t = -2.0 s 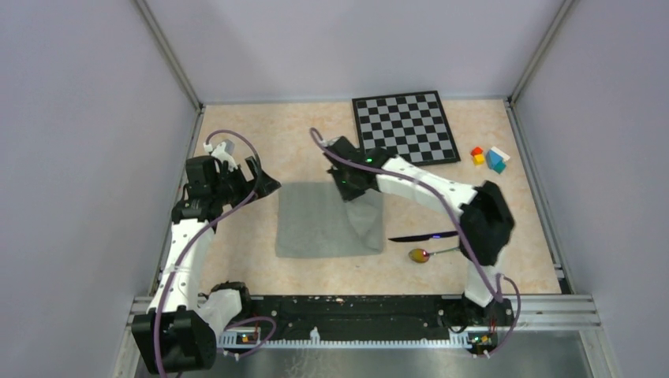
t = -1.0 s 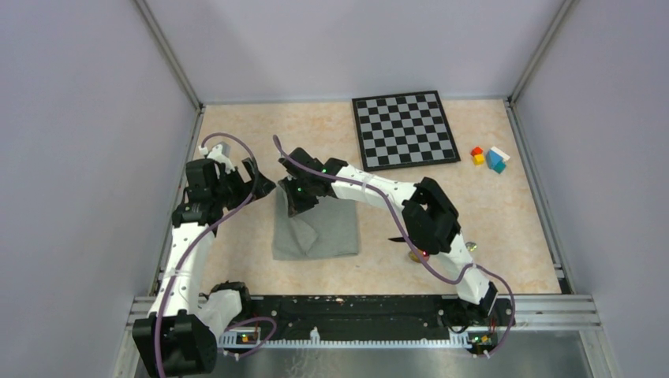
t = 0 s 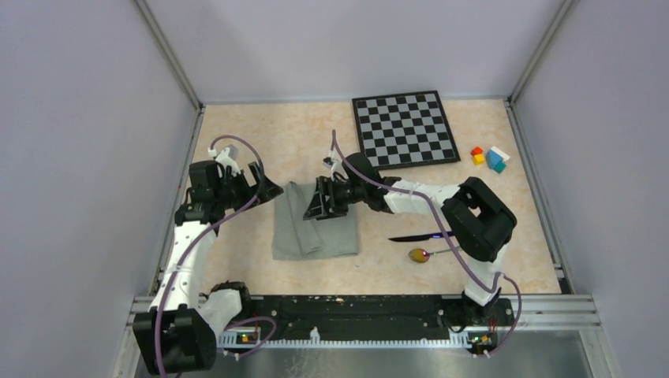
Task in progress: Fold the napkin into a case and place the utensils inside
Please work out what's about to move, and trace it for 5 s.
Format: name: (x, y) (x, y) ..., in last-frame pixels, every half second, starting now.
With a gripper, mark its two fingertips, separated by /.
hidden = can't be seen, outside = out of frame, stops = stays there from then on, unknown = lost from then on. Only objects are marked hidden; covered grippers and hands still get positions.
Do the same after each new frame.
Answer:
robot's left gripper: (260, 198)/(281, 189) (263, 199)/(283, 190) (260, 197)/(281, 189) (255, 194)/(277, 185) (257, 194)/(278, 186) (257, 194)/(278, 186) (257, 195)/(278, 186) (259, 198)/(280, 189) (260, 223)/(278, 206) (267, 213)/(285, 203) (274, 194)/(282, 191)
robot's right gripper: (304, 217)/(316, 218) (305, 230)/(317, 230) (281, 232)/(293, 231) (283, 233)/(296, 232) (303, 242)/(316, 243) (271, 237)/(282, 239) (278, 242)/(289, 243) (268, 247)/(274, 248) (309, 241)/(314, 241) (341, 251)/(344, 251) (342, 254)/(343, 254)

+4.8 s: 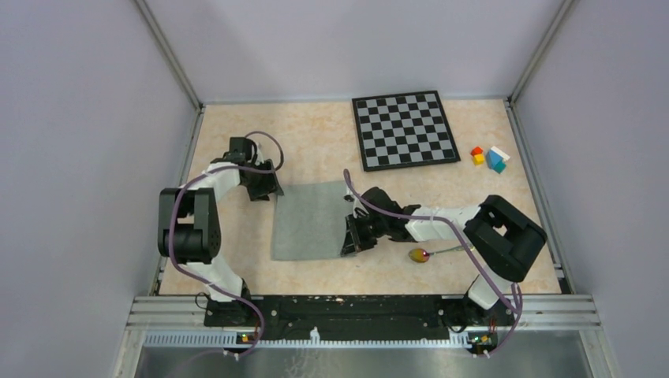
robot's left gripper: (270, 198)/(282, 193) (271, 192)/(284, 188) (266, 222)/(282, 213) (279, 250)/(286, 246) (278, 256)/(286, 251) (277, 260)/(287, 254) (278, 260)/(284, 256) (278, 260)/(284, 257) (279, 257)/(279, 257) (277, 257)/(277, 257) (274, 260)/(274, 260)
robot's right gripper: (341, 254)/(343, 253) (341, 258)/(343, 258) (345, 242)/(348, 242) (353, 235)/(355, 235) (352, 235)/(354, 235) (353, 236)/(354, 236) (353, 237)/(354, 236) (352, 237)/(353, 236) (353, 238)/(354, 238) (348, 241)/(349, 241) (348, 249)/(349, 249)

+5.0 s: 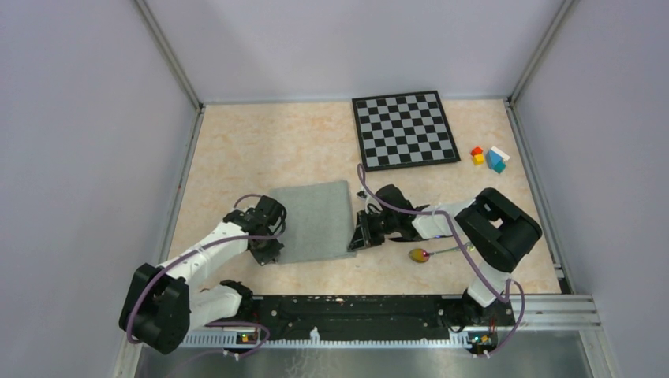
robot's left gripper: (274, 260)/(274, 260) (273, 253)/(276, 250) (275, 262)/(275, 262) (268, 241)/(282, 232) (278, 190)/(278, 190) (272, 193)/(272, 193) (271, 192)/(271, 192) (270, 192)/(270, 192) (287, 184)/(290, 182) (327, 191)/(328, 191) (323, 190)/(325, 189)
robot's right gripper: (348, 249)/(349, 249) (347, 253)/(349, 253) (347, 254)/(349, 254) (345, 252)/(348, 251) (327, 195)/(328, 195) (339, 192)/(340, 193) (330, 180)/(332, 180) (341, 179)/(343, 179) (331, 198)/(332, 198) (337, 213)/(338, 214) (355, 221)/(356, 221)

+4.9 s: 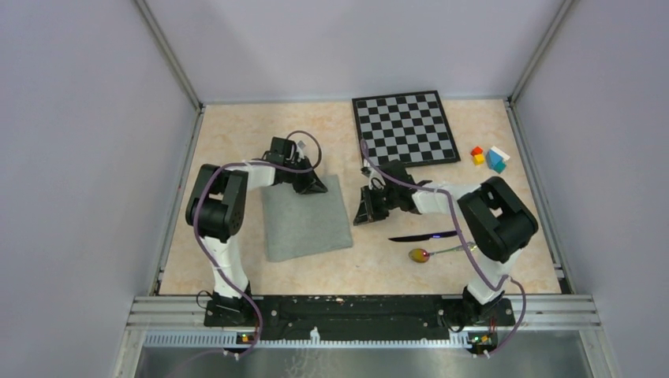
grey cloth napkin: (306, 218) (303, 218) (310, 209) (308, 209) (309, 216) (315, 228) (321, 227) (334, 224) stops
robot's left gripper: (325, 190)/(325, 189) (308, 180)/(318, 175) (293, 203)/(305, 198) (285, 220)/(293, 216) (300, 237)/(309, 232) (313, 241)/(326, 235) (277, 251)/(296, 242) (295, 242)/(311, 235) (303, 258)/(318, 250) (311, 275)/(325, 268) (313, 273)/(314, 273)
robot's right gripper: (354, 223)/(355, 222) (334, 235)/(335, 235) (349, 206)/(351, 205) (341, 215)/(342, 215) (339, 189)/(340, 189) (338, 203)/(342, 202) (337, 235)/(339, 235) (360, 226)/(362, 226) (367, 225)/(375, 225) (375, 223)/(384, 223) (385, 221)/(395, 222)

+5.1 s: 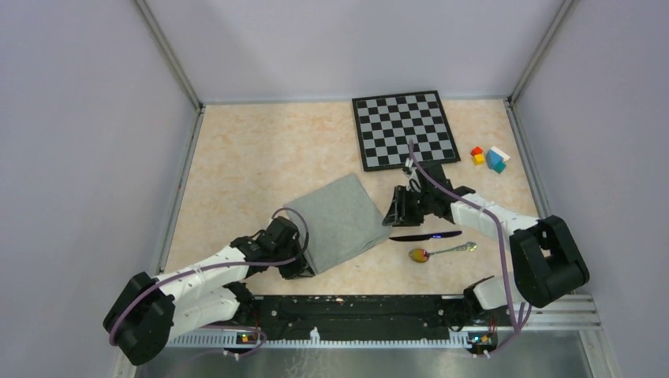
robot's left gripper: (313, 274)/(313, 274) (305, 276)/(310, 273) (313, 271)/(317, 268) (314, 271)/(317, 269) (311, 267)/(311, 267) (307, 277)/(307, 277) (307, 277)/(307, 277) (307, 277)/(307, 277) (307, 277)/(307, 277) (300, 279)/(308, 275) (299, 279)/(303, 277)
robot's right gripper: (384, 223)/(392, 224) (383, 229)/(391, 231) (383, 229)/(391, 230) (384, 231)/(391, 232) (383, 231)/(391, 232) (383, 236)/(390, 237) (378, 238)/(383, 240) (377, 239)/(381, 240) (376, 242)/(380, 244) (377, 241)/(377, 241) (347, 227)/(347, 227)

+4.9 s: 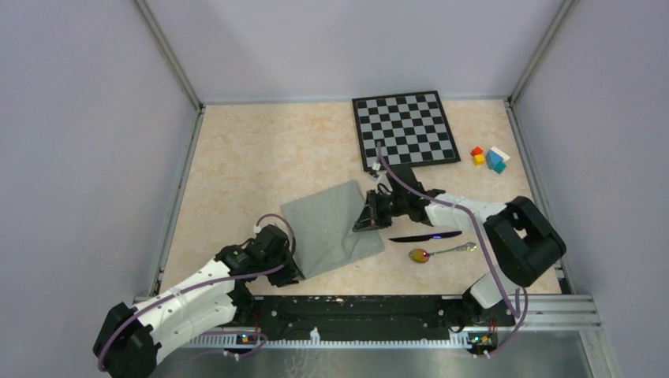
robot's left gripper: (298, 279)/(303, 277) (302, 278)/(302, 278) (302, 278)/(302, 278) (302, 278)/(302, 278) (302, 278)/(302, 278) (300, 280)/(303, 278) (304, 271)/(310, 268) (299, 202)/(299, 202) (291, 210)/(291, 210) stops
robot's right gripper: (353, 229)/(353, 229) (307, 213)/(307, 213) (291, 208)/(291, 208) (288, 208)/(288, 208) (287, 210)/(287, 210) (285, 209)/(286, 209) (281, 197)/(289, 197) (331, 179)/(334, 180) (336, 188)/(337, 189) (338, 178)/(342, 180) (321, 221)/(323, 222)

